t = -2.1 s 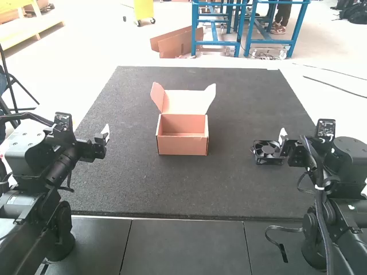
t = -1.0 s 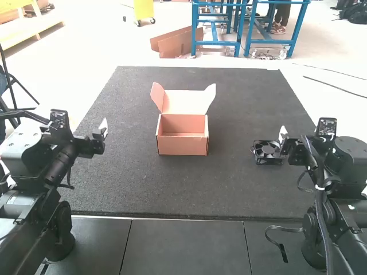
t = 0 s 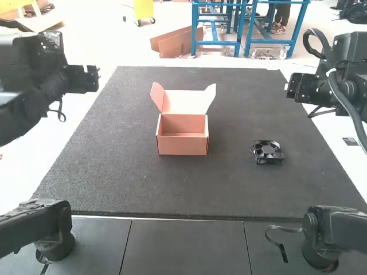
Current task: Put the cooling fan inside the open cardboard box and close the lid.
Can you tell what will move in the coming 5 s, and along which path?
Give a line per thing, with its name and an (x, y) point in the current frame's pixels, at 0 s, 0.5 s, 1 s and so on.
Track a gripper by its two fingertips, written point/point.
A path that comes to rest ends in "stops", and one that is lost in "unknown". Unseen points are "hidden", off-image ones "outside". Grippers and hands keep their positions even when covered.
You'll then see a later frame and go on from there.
black cooling fan: (268, 152) (268, 152) (268, 152) (268, 152) (268, 152) (268, 152) (270, 152) (274, 141) (260, 123) (214, 119) (191, 120)
robot's left gripper: (63, 70)/(97, 70) (72, 103)/(103, 104) (68, 96)/(100, 97) (68, 97)/(100, 98) (67, 98)/(100, 99) (67, 99)/(100, 100) (67, 101)/(100, 101) (67, 101)/(100, 101) (70, 105)/(101, 105) (71, 110)/(103, 111) (72, 113)/(104, 114)
robot's right gripper: (290, 88)/(321, 91) (291, 99)/(322, 100) (286, 122)/(315, 123) (287, 141)/(315, 142) (281, 145)/(306, 147) (278, 149)/(302, 151) (283, 152)/(289, 153) (286, 149)/(286, 149) (276, 116)/(276, 116) (226, 116)/(226, 116) (204, 121)/(204, 121)

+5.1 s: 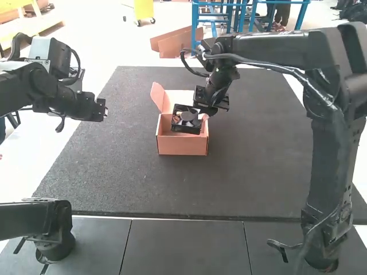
black cooling fan: (187, 120) (183, 122) (179, 137) stops
robot's left gripper: (72, 113)/(104, 114) (70, 114)/(103, 115) (70, 113)/(102, 113) (79, 111)/(110, 111) (93, 102)/(120, 103) (110, 98)/(135, 99) (119, 93)/(143, 93) (124, 92)/(147, 91) (130, 93)/(152, 91) (134, 93)/(157, 92) (134, 94)/(157, 93)
robot's right gripper: (201, 119)/(201, 119) (196, 120)/(196, 120) (182, 125)/(199, 126) (181, 85)/(205, 89) (201, 84)/(225, 86) (211, 84)/(233, 85) (209, 83)/(230, 85) (206, 87)/(226, 89) (207, 84)/(222, 86) (212, 86)/(217, 86) (214, 86)/(214, 86)

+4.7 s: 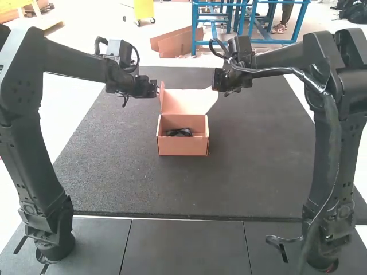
cardboard box with hinged lid: (184, 120) (184, 120) (184, 119) (183, 117) (183, 117) (182, 117) (182, 121) (182, 124) (182, 126) (182, 126) (182, 129)
robot's left gripper: (134, 94)/(157, 92) (134, 95)/(157, 93) (140, 95)/(162, 93) (139, 100)/(162, 99) (138, 98)/(161, 96) (139, 101)/(162, 100) (137, 105)/(160, 104) (132, 113)/(157, 112) (118, 100)/(143, 99) (135, 75)/(160, 76) (155, 90)/(179, 93)
robot's right gripper: (214, 86)/(215, 86) (213, 86)/(213, 86) (211, 87)/(211, 87) (211, 93)/(211, 93) (208, 101)/(208, 101) (206, 106)/(206, 106) (202, 113)/(202, 113) (204, 126)/(204, 126) (197, 132)/(216, 128) (214, 100)/(238, 98) (259, 70)/(287, 73)

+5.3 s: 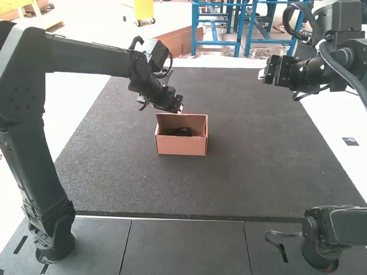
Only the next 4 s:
robot's left gripper: (155, 105)/(179, 110) (161, 126)/(184, 134) (157, 114)/(181, 123) (126, 64)/(154, 67) (101, 47)/(133, 53) (84, 79)/(117, 88) (90, 104)/(122, 114) (85, 125)/(115, 131) (67, 127)/(99, 127)
robot's right gripper: (262, 77)/(290, 81) (267, 86)/(296, 91) (281, 85)/(312, 92) (282, 84)/(313, 90) (284, 78)/(316, 81) (300, 77)/(337, 78) (305, 96)/(345, 97) (288, 132)/(321, 132) (287, 131)/(320, 134)

